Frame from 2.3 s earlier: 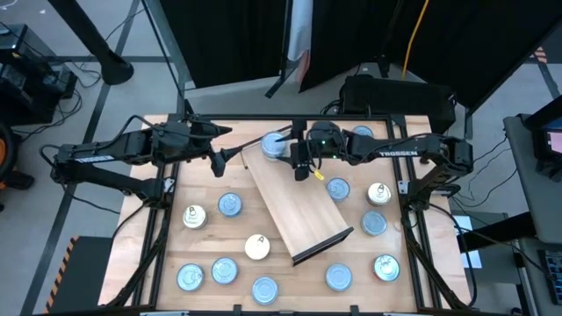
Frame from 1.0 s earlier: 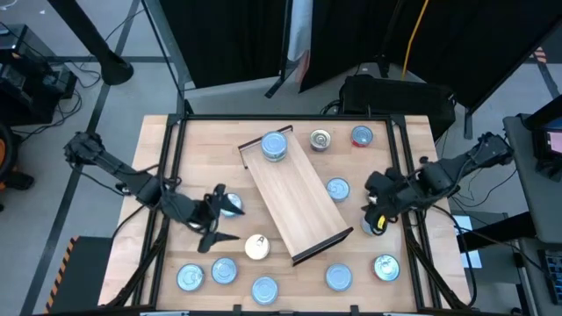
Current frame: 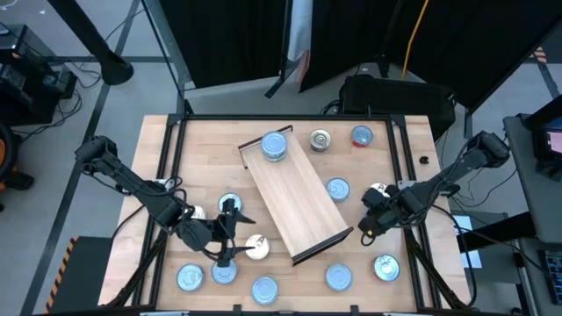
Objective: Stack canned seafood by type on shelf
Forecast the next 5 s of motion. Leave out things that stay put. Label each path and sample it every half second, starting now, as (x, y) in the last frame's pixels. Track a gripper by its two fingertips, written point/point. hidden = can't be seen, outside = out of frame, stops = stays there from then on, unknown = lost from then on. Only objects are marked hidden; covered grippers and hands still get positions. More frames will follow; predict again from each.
silver can with pale green label: hidden hidden hidden (368, 219) (379, 218) (386, 221) (392, 226) hidden hidden hidden hidden
robot's right gripper: (368, 213)/(369, 211) (367, 213)/(367, 213) (364, 211)/(364, 211) (361, 204)/(361, 204) (362, 205)/(362, 205) (363, 201)/(363, 201) (382, 213)/(382, 213) (382, 221)/(382, 221) (380, 225)/(380, 225) (378, 226)/(378, 226) (383, 221)/(383, 221)

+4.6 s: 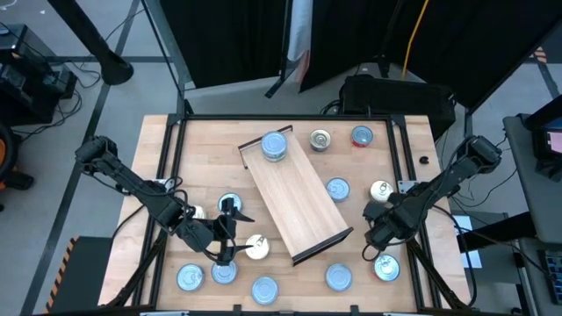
robot's right gripper: (382, 221)/(382, 221) (382, 222)/(382, 222) (376, 228)/(376, 228) (384, 220)/(384, 220) (374, 226)/(374, 226) (384, 216)/(384, 216) (380, 220)/(380, 220) (374, 225)/(374, 225) (374, 216)/(374, 213) (388, 212)/(383, 201) (391, 213)/(385, 200)

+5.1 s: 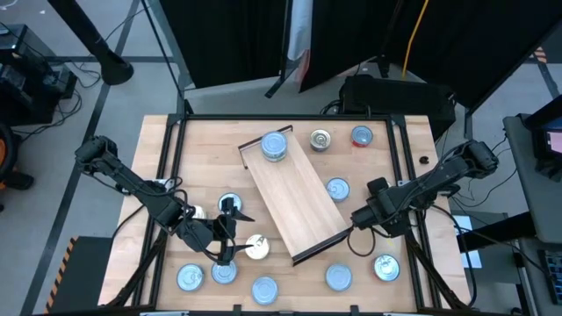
silver can with pale green label: hidden hidden hidden hidden hidden hidden (305, 183) (292, 157) (282, 132) (279, 124) (273, 125)
robot's left gripper: (255, 221)/(254, 245) (255, 221)/(254, 245) (255, 221)/(254, 245) (255, 221)/(254, 245) (255, 221)/(254, 245) (255, 220)/(254, 244) (255, 203)/(259, 227) (243, 170)/(256, 190) (255, 181)/(262, 181) (264, 151)/(268, 140) (262, 145)/(268, 133)
robot's right gripper: (391, 213)/(386, 200) (391, 213)/(386, 201) (391, 213)/(386, 201) (392, 212)/(388, 204) (393, 209)/(391, 203) (379, 206)/(378, 199) (322, 194)/(323, 185) (294, 152)/(294, 143) (298, 132)/(297, 123) (289, 128)/(288, 119) (281, 127)/(280, 120)

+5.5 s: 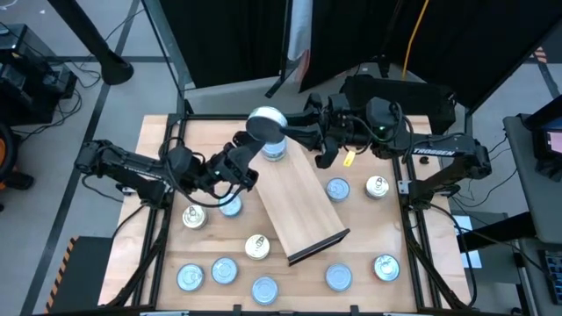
silver can with pale green label: (267, 126) (263, 129) (263, 131) (264, 137) (267, 143) (271, 154) (274, 164) (273, 178) (270, 195) (270, 192) (275, 176)
robot's left gripper: (264, 141)/(267, 129) (265, 142)/(269, 129) (268, 142)/(270, 136) (269, 138)/(270, 135) (276, 133)/(277, 135) (281, 148)/(285, 155) (284, 156)/(286, 164) (283, 181)/(285, 188) (279, 193)/(281, 200) (280, 194)/(282, 201) (281, 188)/(283, 200)
robot's right gripper: (282, 126)/(281, 119) (277, 130)/(276, 123) (276, 128)/(275, 121) (284, 114)/(289, 98) (300, 129)/(305, 108) (298, 172)/(295, 154) (287, 177)/(287, 160) (288, 188)/(286, 170) (279, 196)/(275, 180) (276, 191)/(275, 185) (277, 188)/(276, 181)

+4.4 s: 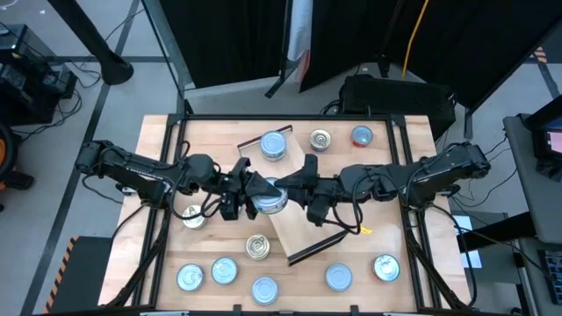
silver can with pale green label: (270, 196) (274, 179) (278, 162) (283, 146) (278, 133) (274, 140) stops
robot's left gripper: (280, 194)/(282, 201) (281, 191)/(282, 201) (278, 173)/(283, 192) (259, 163)/(263, 186) (248, 148)/(255, 171) (248, 148)/(255, 171) (248, 148)/(255, 171) (249, 144)/(256, 167) (254, 139)/(260, 162) stops
robot's right gripper: (276, 192)/(275, 184) (276, 191)/(275, 184) (281, 179)/(280, 172) (293, 144)/(293, 137) (288, 132)/(286, 126) (284, 137)/(282, 131) (285, 141)/(281, 131) (283, 144)/(279, 132) (285, 140)/(282, 127) (288, 134)/(283, 123) (296, 118)/(295, 107)

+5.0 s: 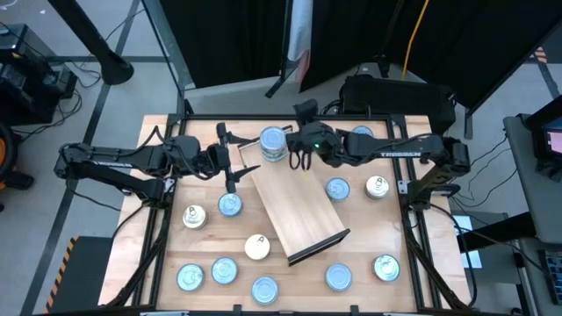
silver can with pale green label: (338, 277) (338, 277) (338, 277) (338, 277) (338, 277) (340, 278) (346, 280) (351, 281) (349, 278) (352, 276) hidden
robot's left gripper: (257, 141)/(260, 164) (256, 141)/(260, 165) (257, 147)/(260, 170) (256, 195)/(248, 219) (253, 229)/(244, 253) (261, 246)/(252, 269) (260, 253)/(252, 276) stops
robot's right gripper: (296, 118)/(295, 107) (332, 157)/(338, 142) (360, 207)/(365, 197) (365, 251)/(366, 247) (355, 278)/(355, 278) (354, 279)/(354, 279) (352, 279)/(352, 279) (358, 277)/(358, 277) (367, 274)/(367, 271) (357, 282)/(350, 268) (364, 267)/(353, 256)

